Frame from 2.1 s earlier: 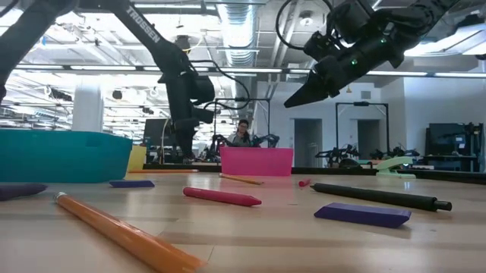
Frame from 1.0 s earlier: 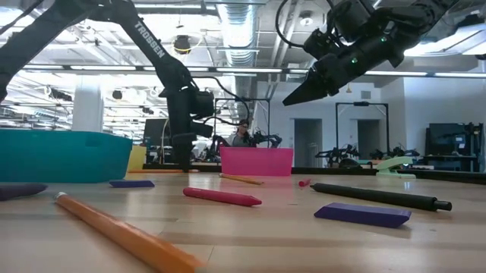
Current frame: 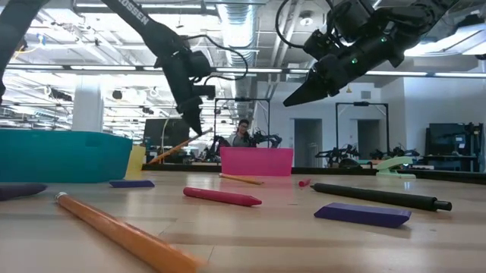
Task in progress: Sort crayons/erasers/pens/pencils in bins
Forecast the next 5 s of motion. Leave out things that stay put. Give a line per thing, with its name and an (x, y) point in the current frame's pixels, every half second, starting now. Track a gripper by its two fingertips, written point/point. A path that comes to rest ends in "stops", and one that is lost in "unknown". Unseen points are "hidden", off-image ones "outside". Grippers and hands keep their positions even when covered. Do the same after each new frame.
orange pencil: (178, 147) (181, 110) (169, 165) (154, 175) (154, 175) (154, 175) (155, 174) (159, 169) (165, 160) (180, 130) (147, 96)
robot's left gripper: (200, 134)/(200, 134) (202, 92)/(202, 92) (166, 68)/(166, 68) (156, 96)/(156, 96) (183, 146)/(181, 145) (176, 176)/(171, 177) (171, 183)/(169, 184) (184, 171)/(184, 171) (193, 161)/(193, 160) (210, 126)/(210, 126) (180, 92)/(179, 92)

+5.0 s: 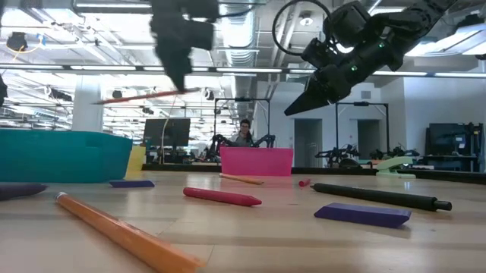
orange pencil: (147, 96) (88, 115) hidden hidden hidden hidden hidden hidden hidden hidden hidden
robot's left gripper: (180, 92)/(179, 92) (126, 108)/(126, 108) (122, 129)/(122, 129) (124, 132)/(123, 130) (151, 110)/(150, 108) (170, 104)/(170, 104) (194, 91)/(194, 91) stops
robot's right gripper: (285, 111)/(285, 111) (282, 110)/(282, 110) (281, 108)/(281, 108) (281, 108)/(281, 108) (281, 108)/(281, 108) (282, 109)/(282, 109) (291, 118)/(291, 118) (332, 127)/(332, 127) (469, 132)/(479, 132) outside outside

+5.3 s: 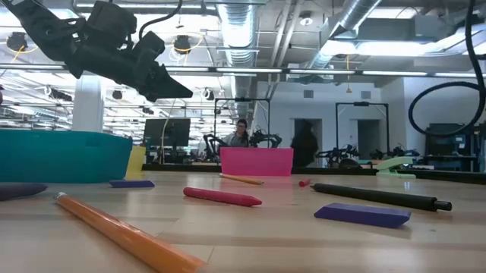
blue pen: hidden hidden (446, 180) (368, 152) (303, 107) (239, 62) (223, 42) (222, 40) (223, 41) (223, 42) (214, 49)
robot's left gripper: (192, 95)/(192, 95) (192, 95)/(192, 95) (192, 95)/(192, 95) (196, 82)/(196, 82) (205, 59)/(205, 50) (212, 44)/(212, 33) (213, 35)/(212, 21) (223, 36)/(223, 18) (233, 21)/(232, 9) (233, 20)/(233, 17) (235, 24)/(236, 23)
robot's right gripper: outside outside (467, 196)/(470, 196) (343, 145)/(344, 145) (259, 70)/(259, 72) (228, 56)/(228, 58) (223, 41)/(223, 43) (222, 39)/(222, 41) (221, 37)/(221, 39) (221, 37)/(221, 40) (222, 51)/(225, 61)

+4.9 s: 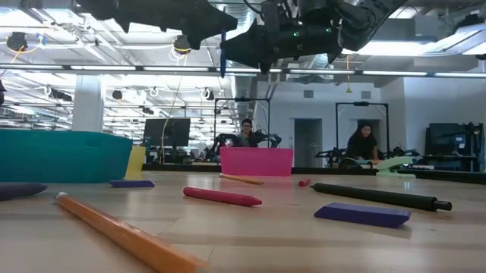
blue pen: (223, 43) (175, 71) (132, 101) (115, 130) hidden hidden hidden hidden hidden hidden hidden
robot's left gripper: (236, 25)/(236, 23) (203, 42)/(204, 41) (144, 104)/(146, 104) (133, 138)/(135, 139) (128, 147)/(130, 147) (128, 147)/(131, 147) (128, 141)/(134, 141) (165, 82)/(166, 82) (176, 60)/(176, 60) (170, 61)/(170, 61) (175, 77)/(175, 77)
robot's right gripper: (221, 47)/(224, 55) (227, 72)/(229, 78) (243, 70)/(243, 70) (242, 72)/(242, 73) (243, 74)/(243, 74) (242, 71)/(242, 71) (243, 72)/(243, 73) (260, 87)/(260, 87) (258, 109)/(258, 109) (271, 132)/(271, 132) (280, 138)/(280, 138)

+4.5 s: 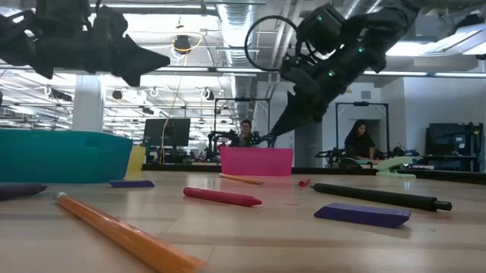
robot's left gripper: (170, 61)/(170, 61) (175, 77)/(175, 77) (198, 87)/(198, 87) (184, 103)/(184, 103) (167, 107)/(167, 107) (168, 127)/(167, 126) (163, 128)/(164, 125) (150, 166)/(151, 168) (146, 182)/(143, 186) (145, 182)/(143, 183) (163, 147)/(161, 148)
robot's right gripper: (271, 132)/(271, 132) (280, 138)/(280, 138) (308, 129)/(308, 129) (310, 130)/(310, 130) (316, 116)/(316, 117) (312, 107)/(312, 107) (310, 102)/(310, 102) (305, 95)/(305, 95) stops

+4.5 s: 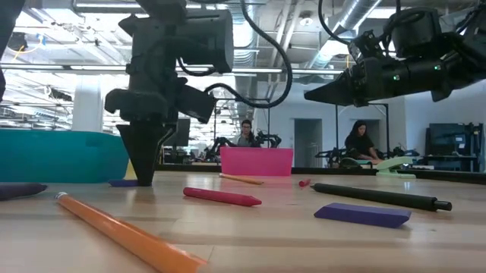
robot's left gripper: (145, 182)/(143, 183) (163, 147)/(161, 148) (133, 104)/(131, 104) outside outside outside (96, 13)/(96, 13) (197, 61)/(197, 61) (222, 81)/(222, 81) (228, 87)/(228, 87) (227, 94)/(227, 94)
robot's right gripper: (305, 95)/(305, 95) (305, 95)/(305, 95) (305, 95)/(305, 95) (306, 94)/(306, 95) (306, 93)/(306, 93) (307, 95)/(307, 95) (310, 104)/(310, 104) (305, 124)/(305, 124) (308, 135)/(308, 135) (312, 159)/(305, 157) (313, 181)/(302, 178)

